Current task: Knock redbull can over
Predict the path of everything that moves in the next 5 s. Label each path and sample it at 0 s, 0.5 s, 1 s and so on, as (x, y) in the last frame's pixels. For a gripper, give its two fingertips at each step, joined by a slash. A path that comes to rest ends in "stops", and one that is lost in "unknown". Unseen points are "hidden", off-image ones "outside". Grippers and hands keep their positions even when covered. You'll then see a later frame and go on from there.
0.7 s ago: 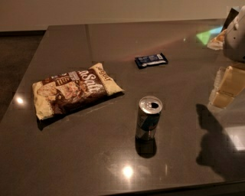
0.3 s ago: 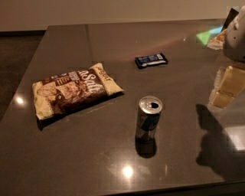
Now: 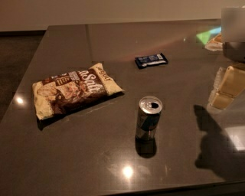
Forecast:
blue and silver Red Bull can: (149, 118) (149, 118) (149, 118) (149, 118) (149, 118) (148, 119) (150, 113) (154, 103) (159, 92) (169, 89) (173, 87)
robot gripper with tan fingers: (210, 111)/(206, 47) (205, 128)/(195, 60) (191, 139)/(182, 69) (172, 147)/(167, 77) (154, 154)/(152, 85) (143, 137)/(145, 94) (143, 120)/(144, 94) (147, 108)/(147, 86) (152, 97)/(153, 75) (163, 95)/(161, 73) (167, 93)/(165, 73)

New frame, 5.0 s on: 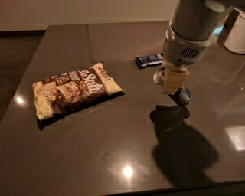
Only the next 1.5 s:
blue and silver Red Bull can: (173, 87) (174, 88) (176, 91) (177, 93)
robot gripper with tan fingers: (167, 93)/(165, 73) (167, 95)/(166, 75) (169, 99)/(168, 78) (170, 102)/(170, 81)

